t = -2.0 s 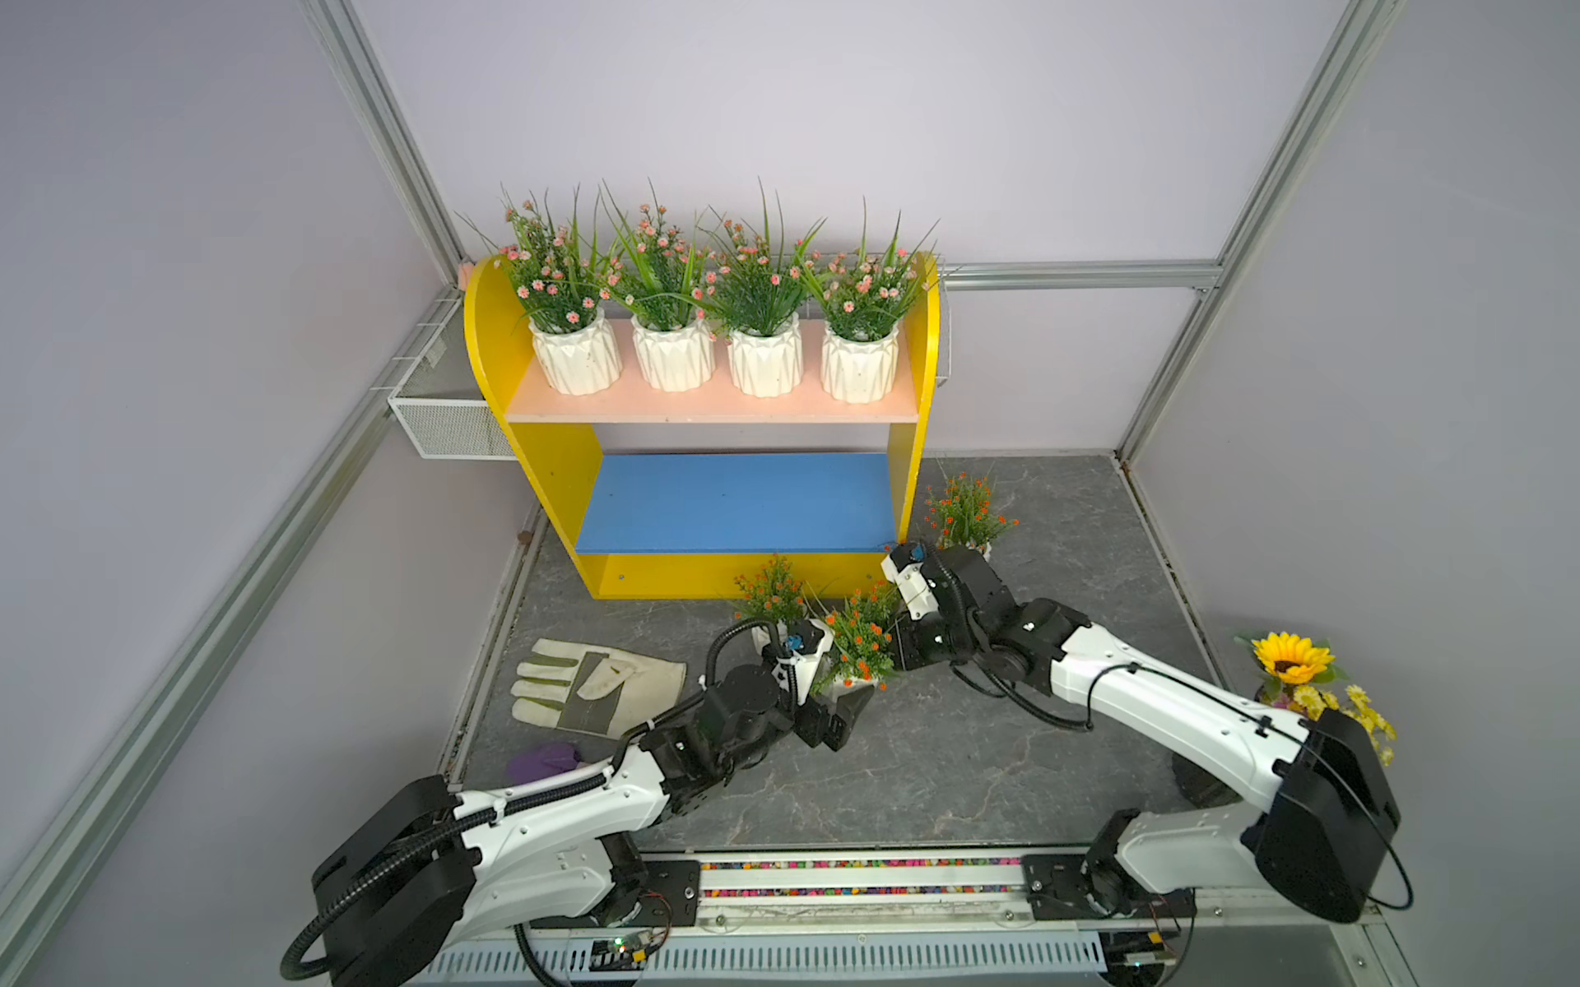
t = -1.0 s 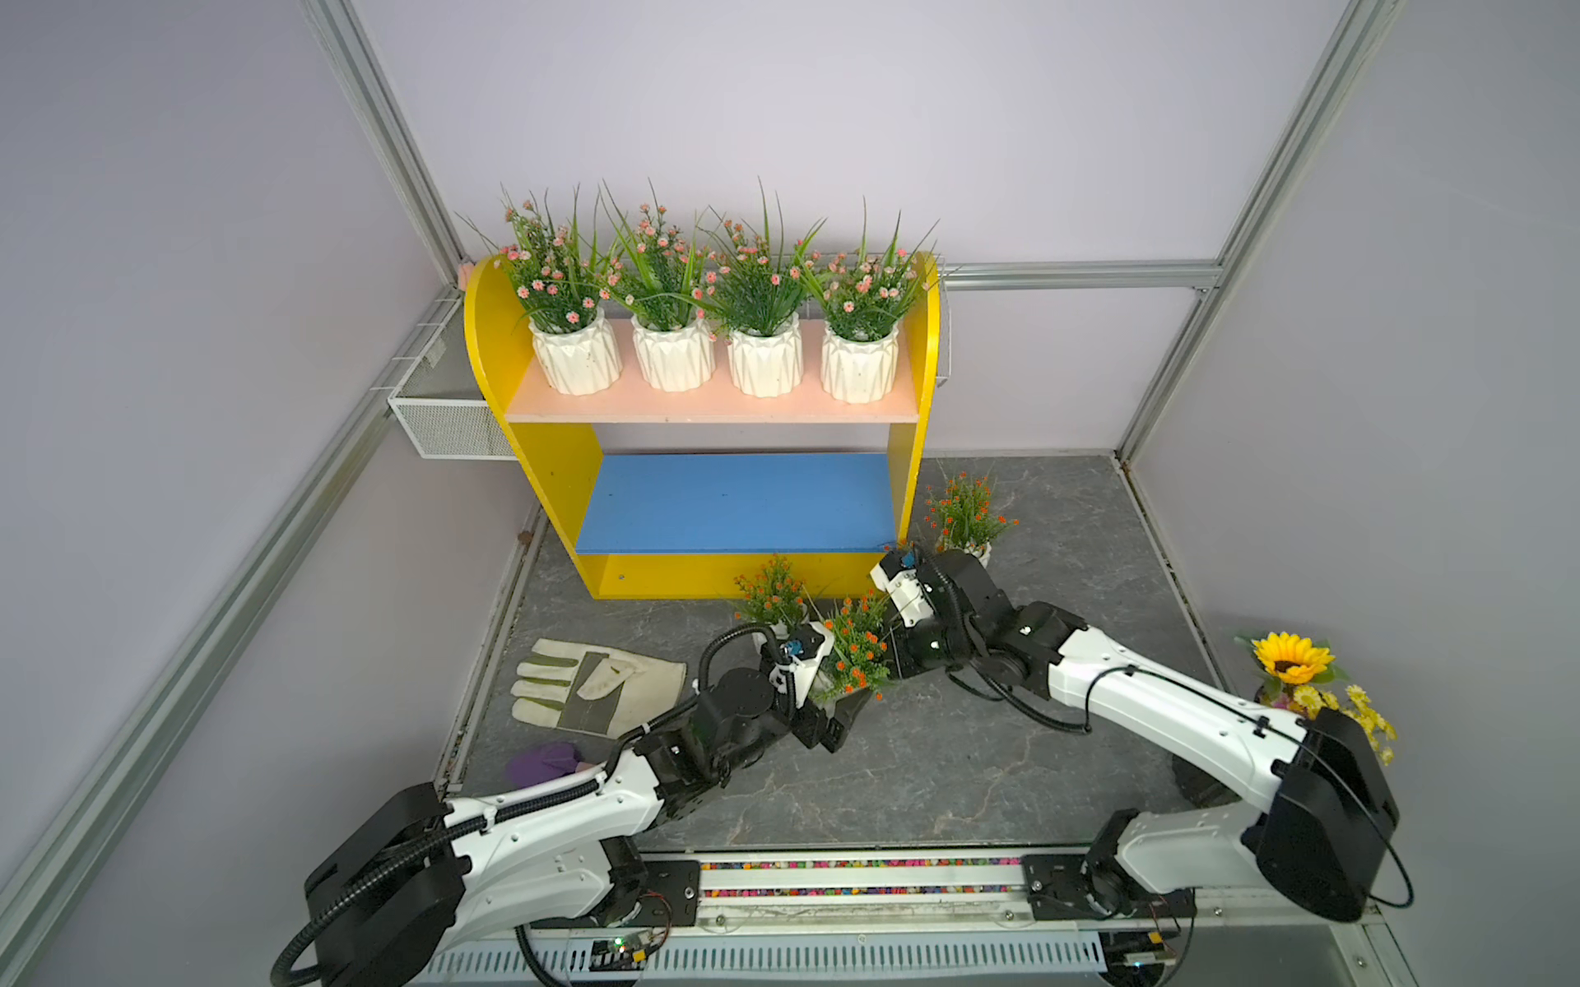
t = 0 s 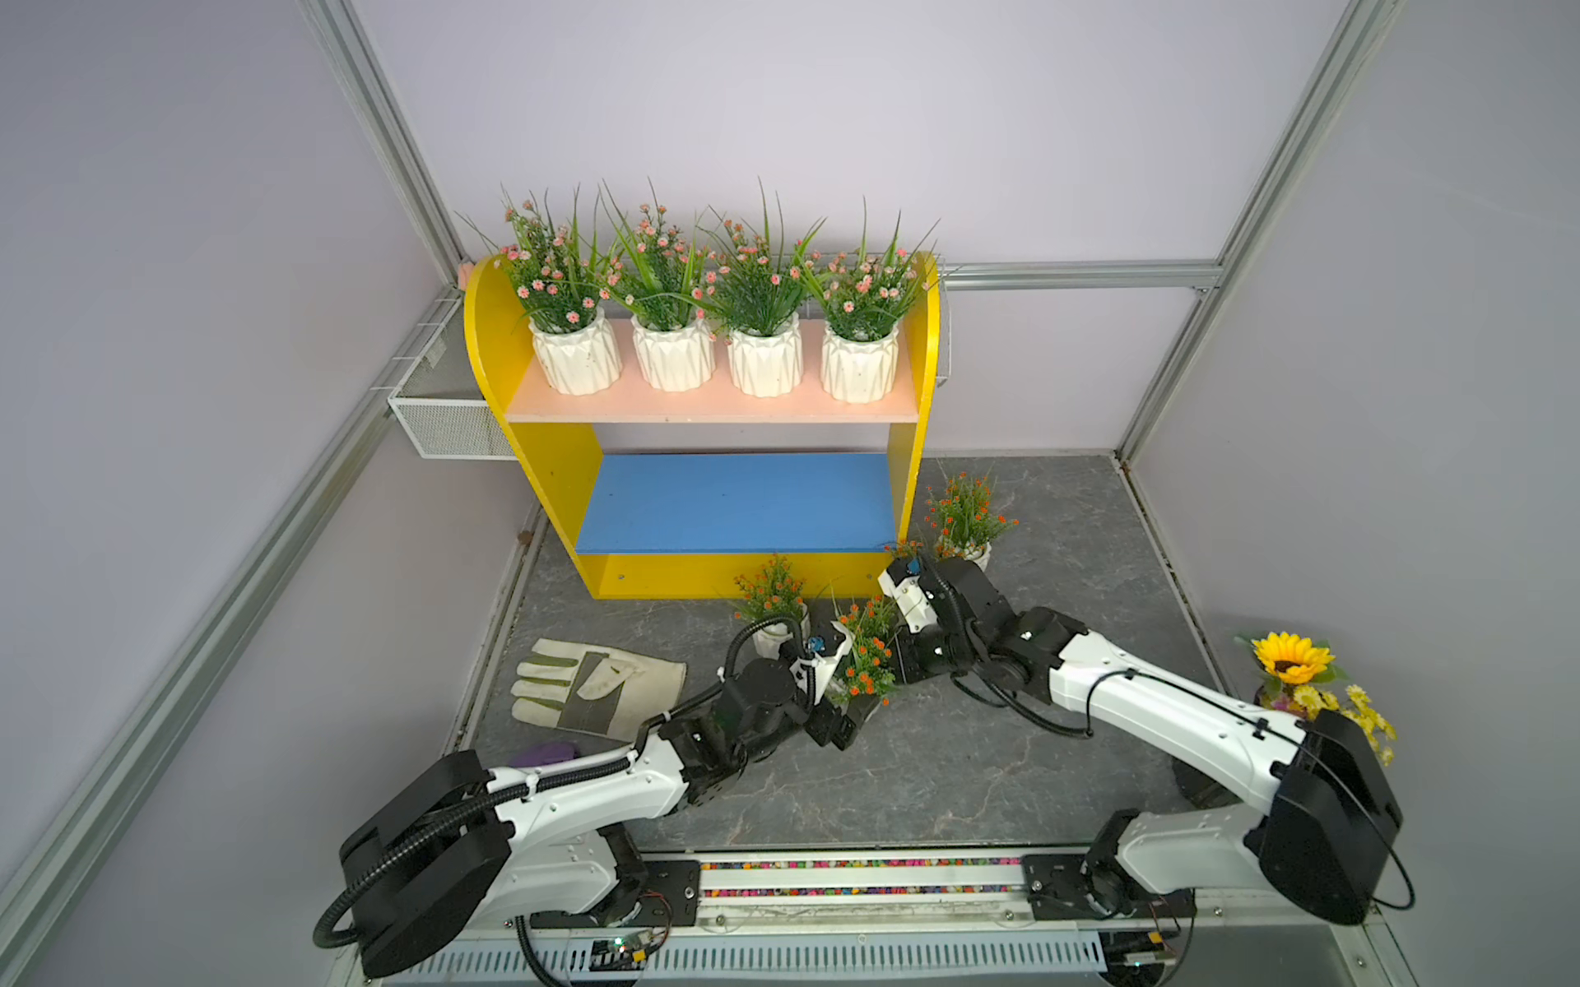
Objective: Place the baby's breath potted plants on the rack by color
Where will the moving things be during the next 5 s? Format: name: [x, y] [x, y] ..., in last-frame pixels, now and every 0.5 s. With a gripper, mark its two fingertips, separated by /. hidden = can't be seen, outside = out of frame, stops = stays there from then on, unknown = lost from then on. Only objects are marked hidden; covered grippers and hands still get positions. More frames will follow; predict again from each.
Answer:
orange-flowered plant in white pot: [859, 659] [862, 666] [854, 669] [837, 624] [778, 563] [706, 523] [664, 497] [632, 476] [621, 468] stops
left gripper: [842, 669]/[879, 698] [844, 674]/[879, 703] [839, 674]/[869, 701] [822, 634]/[857, 656] [765, 585]/[802, 597] [694, 538]/[736, 543] [654, 510]/[697, 512] [621, 487]/[666, 484] [606, 474]/[653, 465] [604, 469]/[653, 457] [602, 466]/[655, 452]
right gripper: [879, 671]/[889, 683] [881, 674]/[891, 688] [886, 642]/[896, 654] [936, 642]/[943, 654] [938, 646]/[945, 659] [941, 649]/[948, 661] [942, 654]/[950, 666] stops

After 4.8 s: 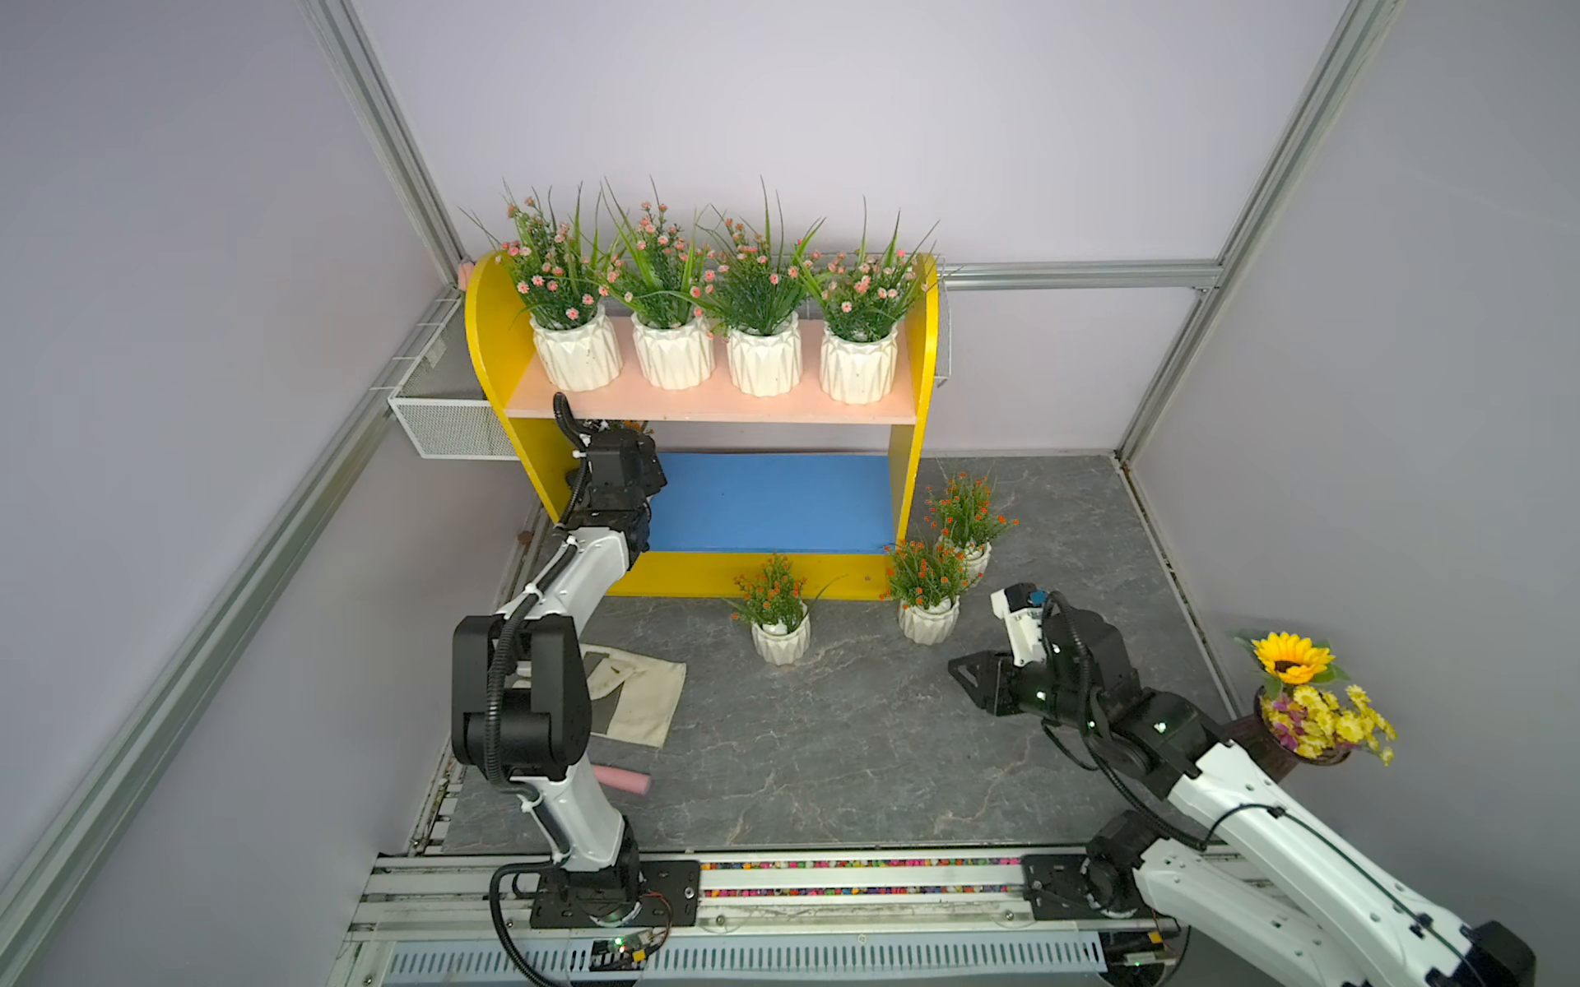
left gripper: [602, 466]/[654, 452] [600, 465]/[655, 452] [598, 464]/[656, 452] [597, 459]/[654, 452] [612, 519]/[661, 513] [638, 565]/[683, 564] [673, 602]/[716, 608] [708, 639]/[748, 651] stops
right gripper: [948, 661]/[955, 674] [948, 661]/[955, 674] [948, 661]/[955, 674] [948, 661]/[955, 674] [923, 665]/[931, 677] [891, 656]/[899, 671] [854, 639]/[863, 659] [817, 622]/[827, 646] [799, 613]/[811, 635] stops

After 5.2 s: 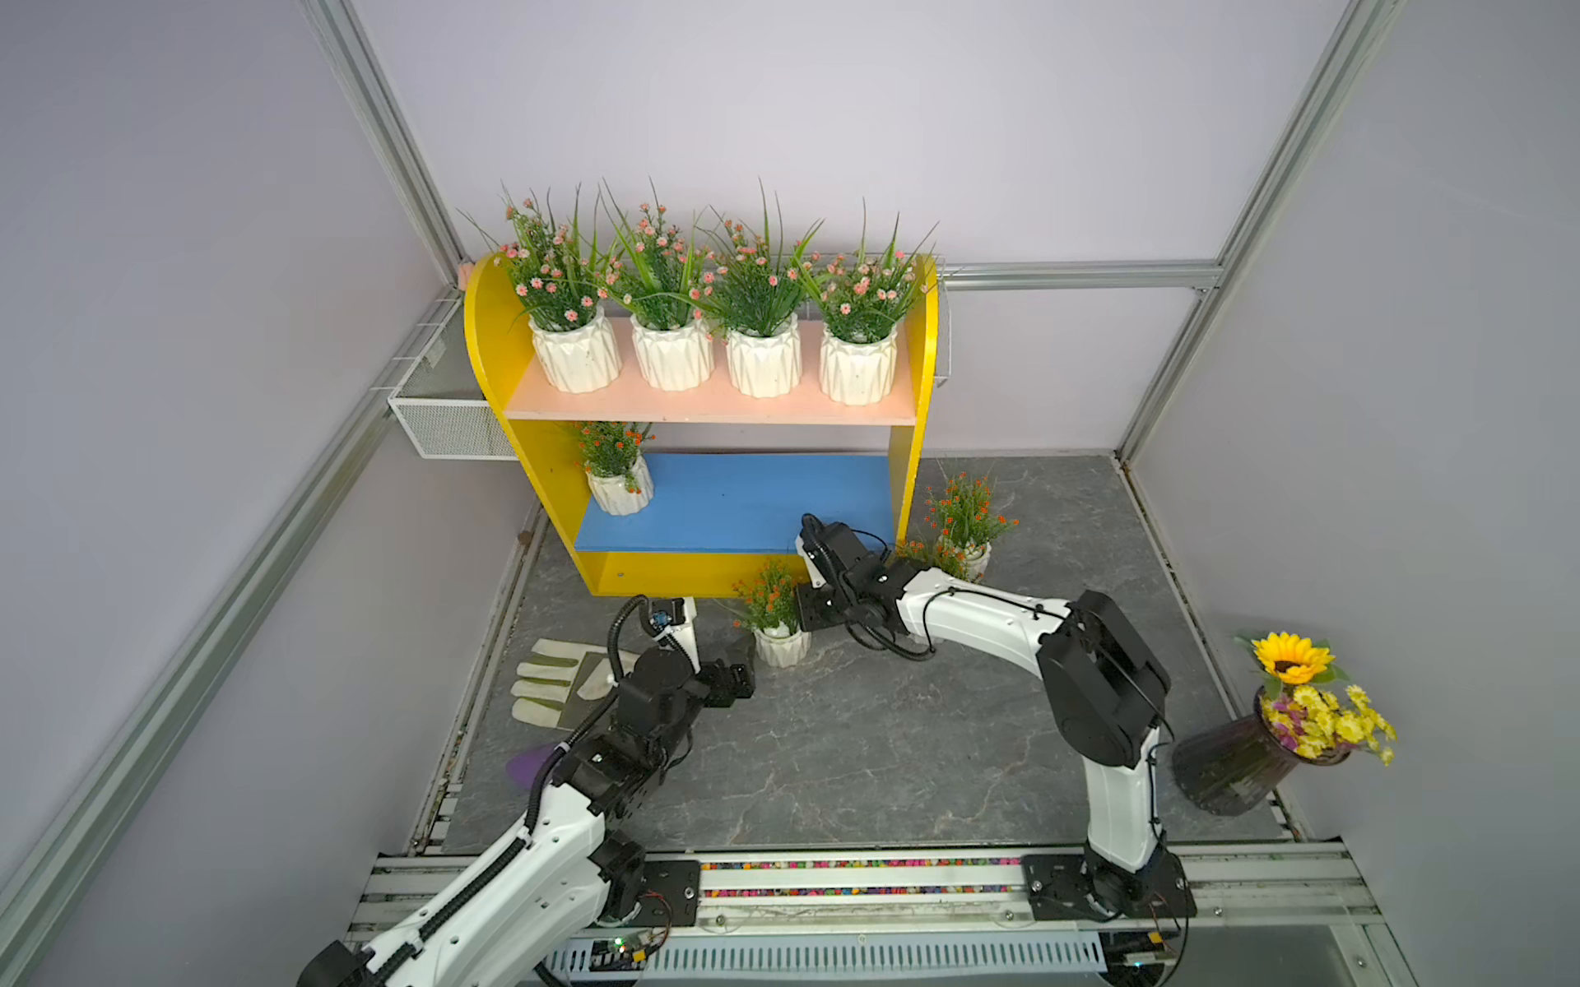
orange-flowered plant in white pot: [775, 617] [780, 619] [793, 629] [793, 636] [793, 639] [793, 639] [793, 641] [793, 644] [792, 648] [790, 651] [782, 628]
left gripper: [711, 649]/[750, 664] [716, 654]/[755, 669] [763, 659]/[802, 666] [771, 657]/[812, 665] [777, 658]/[819, 666] [778, 659]/[822, 666] [778, 659]/[822, 666] [778, 660]/[824, 668] [778, 662]/[823, 669] [778, 663]/[818, 669] [770, 638]/[811, 643]
right gripper: [793, 617]/[800, 629] [795, 619]/[802, 629] [807, 627]/[815, 637] [811, 632]/[818, 642] [812, 636]/[820, 646] [812, 639]/[822, 648] [812, 643]/[822, 653] [812, 647]/[822, 658] [812, 647]/[821, 660] [810, 641]/[818, 655] [830, 632]/[839, 646]

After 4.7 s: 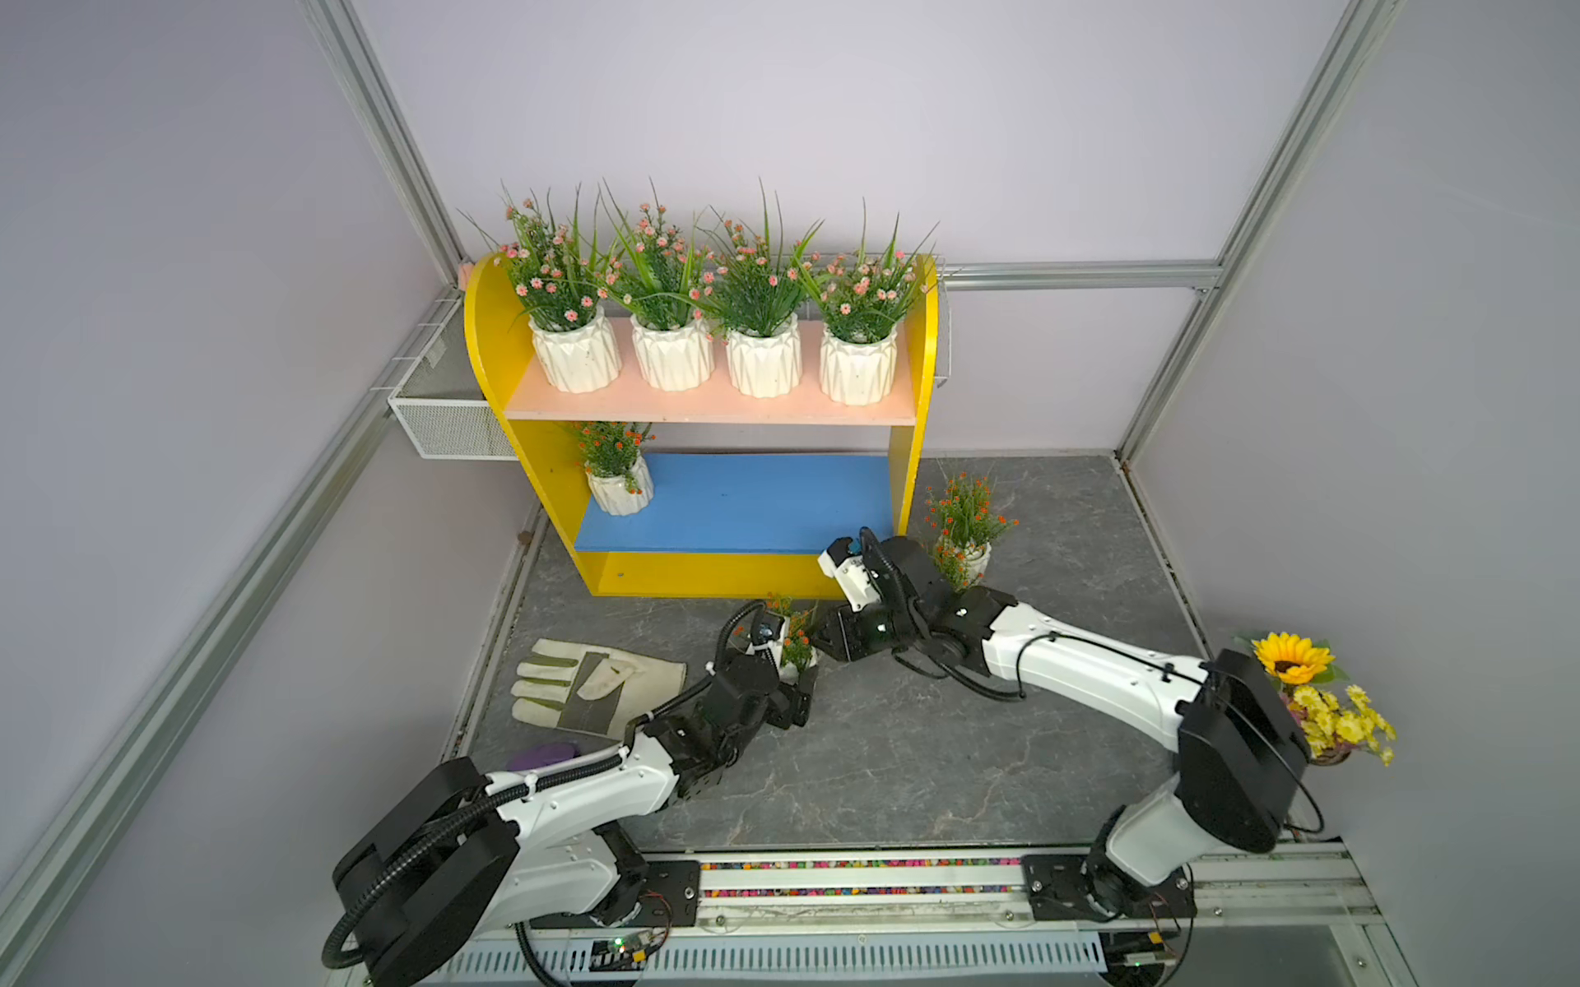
orange-flowered plant in white pot: [790, 651] [776, 612] [759, 569] [728, 517] [710, 493] [697, 477] stops
left gripper: [778, 664]/[817, 669] [765, 621]/[806, 626] [749, 576]/[792, 580] [721, 522]/[765, 524] [702, 497]/[748, 494] [689, 480]/[737, 474] [685, 477]/[734, 470] [680, 474]/[737, 469] [677, 476]/[736, 471] [703, 523]/[755, 520] [738, 587]/[782, 586]
right gripper: [805, 632]/[815, 646] [847, 632]/[856, 645] [883, 634]/[890, 646] [889, 642]/[897, 654] [894, 645]/[901, 657] [897, 647]/[904, 659] [898, 649]/[906, 661] [899, 649]/[906, 661] [899, 649]/[906, 661] [923, 637]/[929, 651] [956, 620]/[961, 637]

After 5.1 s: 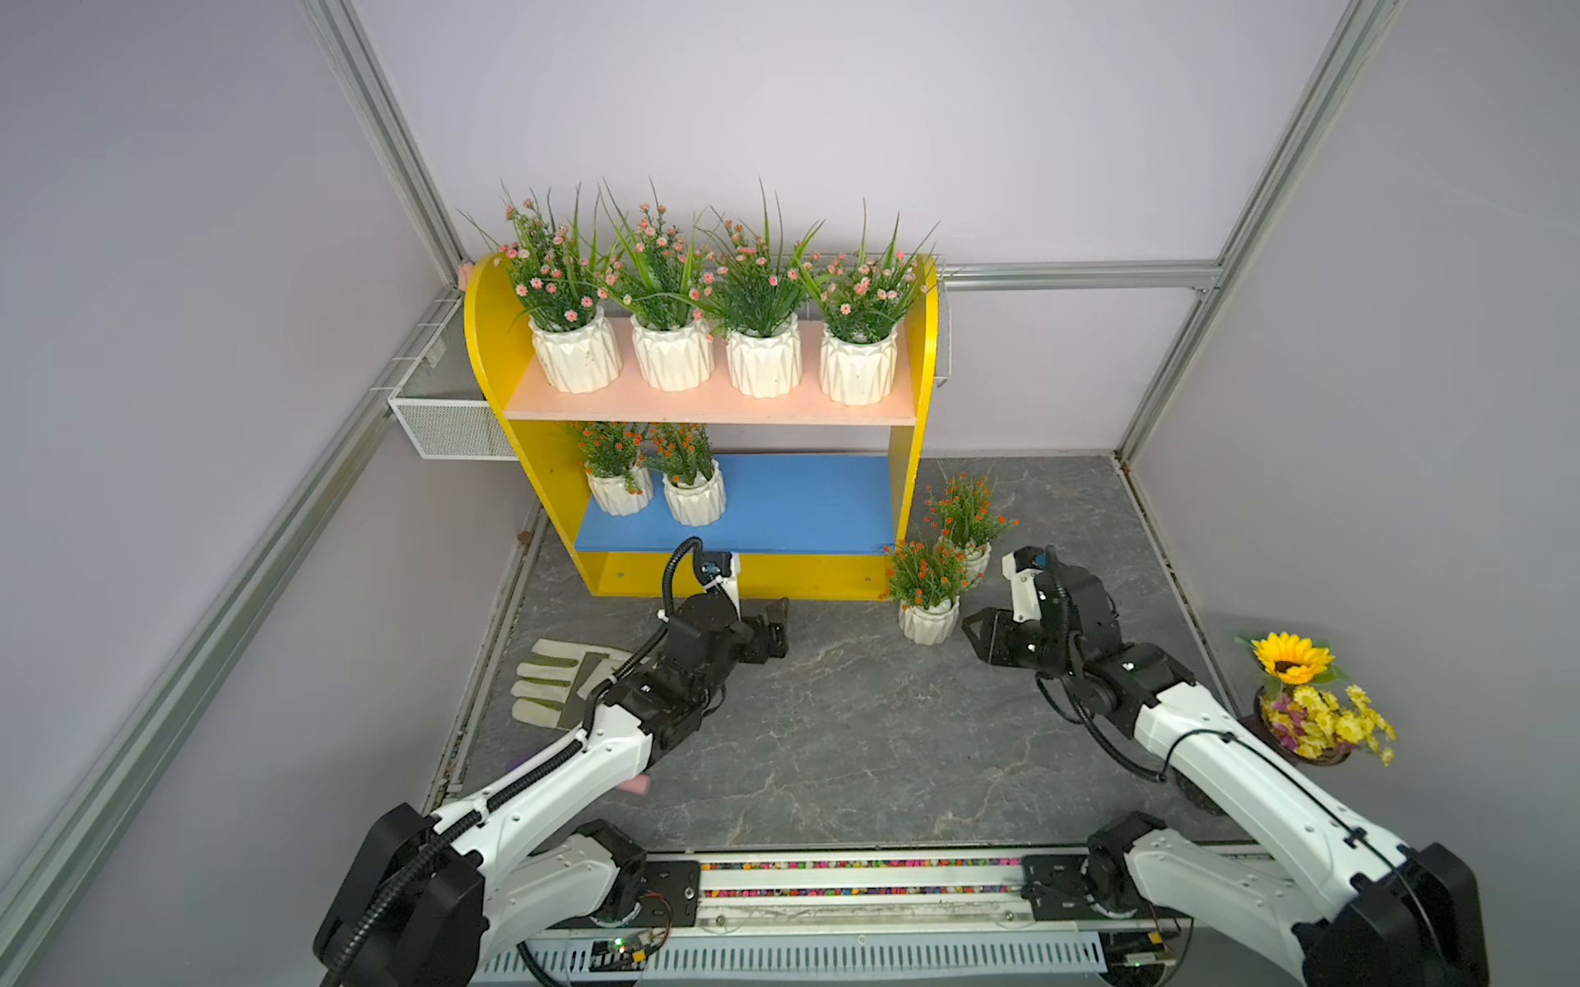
orange-flowered plant in white pot: [926, 592] [926, 592] [926, 592] [925, 592] [922, 597] [910, 614] [883, 636] [863, 649] [854, 656] stops
left gripper: [746, 600]/[787, 600] [783, 615]/[828, 627] [805, 625]/[853, 645] [804, 627]/[853, 646] [801, 631]/[851, 650] [805, 644]/[853, 665] [819, 659]/[865, 684] [832, 668]/[875, 695] [839, 671]/[876, 698] stops
right gripper: [963, 617]/[968, 634] [960, 611]/[966, 633] [952, 602]/[960, 626] [942, 597]/[951, 615] [941, 606]/[948, 617] [932, 625]/[939, 635] [908, 648]/[916, 658] [887, 662]/[897, 672] [876, 669]/[886, 681] stops

